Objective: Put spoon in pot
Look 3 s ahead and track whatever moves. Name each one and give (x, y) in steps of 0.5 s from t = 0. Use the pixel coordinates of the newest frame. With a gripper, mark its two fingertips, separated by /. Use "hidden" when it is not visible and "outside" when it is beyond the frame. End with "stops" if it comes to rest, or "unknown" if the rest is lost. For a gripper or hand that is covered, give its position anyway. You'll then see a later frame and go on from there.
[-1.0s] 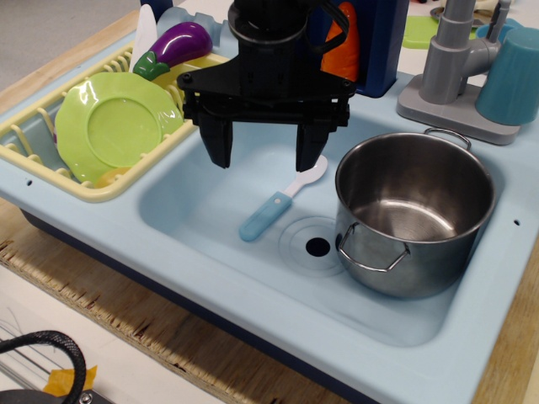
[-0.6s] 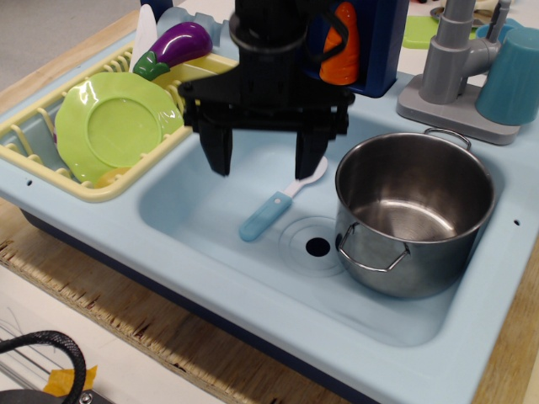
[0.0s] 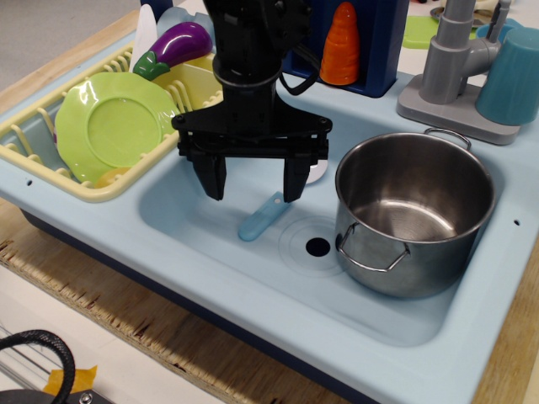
white spoon with blue handle: (284, 198) (284, 198) (284, 199) (265, 198) (256, 185) (280, 147) (312, 123)
black robot gripper: (217, 199)/(290, 202) (223, 220)/(291, 221) (234, 221)/(297, 222) (249, 218)/(279, 219) (240, 205)/(270, 209) (264, 168)/(296, 168) (298, 144)/(330, 141)

